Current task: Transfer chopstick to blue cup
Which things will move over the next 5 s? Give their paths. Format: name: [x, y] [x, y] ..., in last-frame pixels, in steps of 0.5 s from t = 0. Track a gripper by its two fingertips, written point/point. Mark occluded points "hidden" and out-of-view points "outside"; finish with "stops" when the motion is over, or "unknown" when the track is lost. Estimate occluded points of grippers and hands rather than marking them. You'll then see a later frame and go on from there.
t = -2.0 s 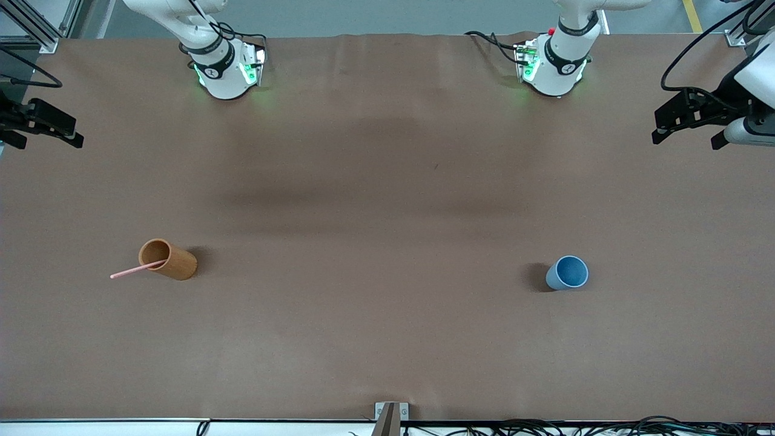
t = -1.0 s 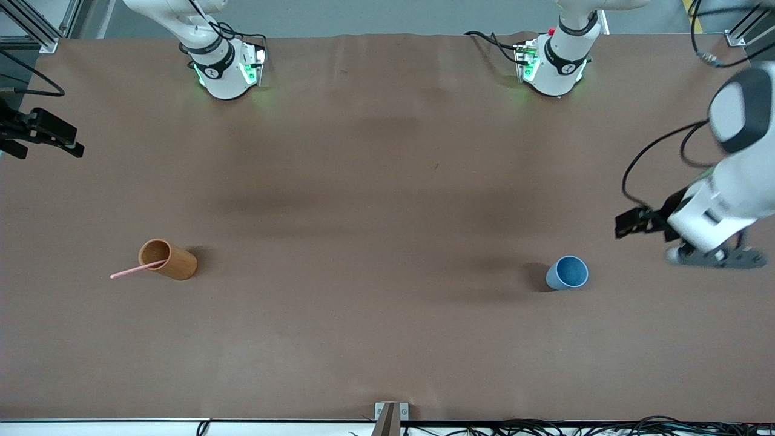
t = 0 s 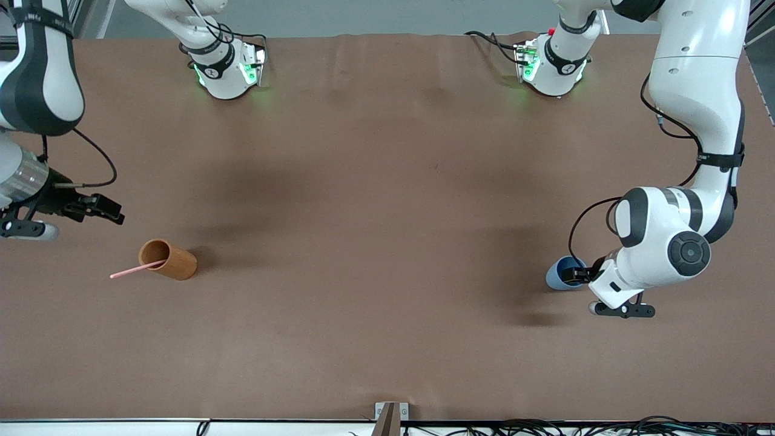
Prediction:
blue cup: [567, 272] [565, 273] [527, 276] [447, 255] [400, 245] stops
pink chopstick: [148, 266] [148, 266] [148, 266] [148, 266] [148, 266] [147, 267] [141, 271] [125, 250] [179, 213] [294, 206] [397, 200]
robot's left gripper: [566, 281]/[599, 282] [571, 281]/[579, 282] [544, 280]/[546, 280] [447, 249]/[448, 249] [407, 242]/[409, 241] [405, 248]/[415, 244] [422, 245]/[458, 233] [553, 231]/[601, 229] [645, 173]/[701, 182] [645, 153]/[700, 162] [644, 155]/[699, 162]
robot's right gripper: [83, 218]/[120, 220] [95, 249]/[121, 254] [111, 261]/[124, 265] [115, 266]/[126, 270] [114, 270]/[123, 274] [114, 272]/[120, 274] [106, 279]/[109, 280] [72, 256]/[76, 257] [151, 210]/[155, 211] [306, 186]/[310, 186] [387, 191]/[391, 191]

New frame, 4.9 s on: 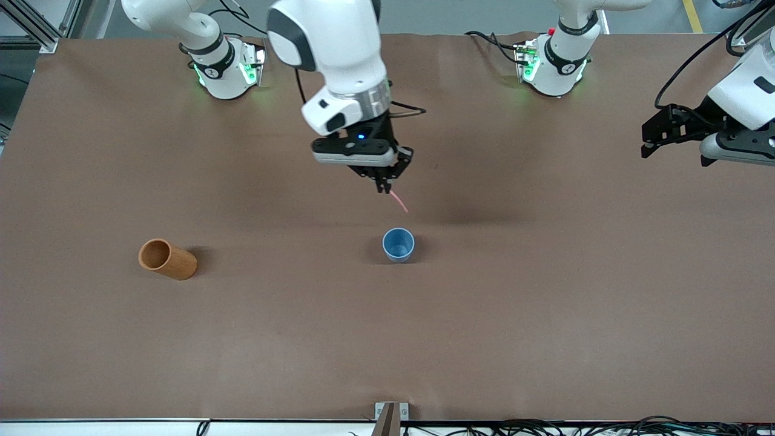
pink chopstick: [397, 199] [398, 211] [398, 224] [396, 233] [399, 238] [386, 252] stops
robot's right gripper: [382, 190]/[386, 190] [395, 204]/[399, 204] [392, 213]/[397, 213] [391, 221]/[395, 221] [390, 228]/[405, 228] [352, 242]/[395, 244] [245, 231]/[292, 240] [100, 202]/[148, 212] [38, 139]/[86, 149] [1, 131]/[56, 139] [17, 148]/[70, 153]

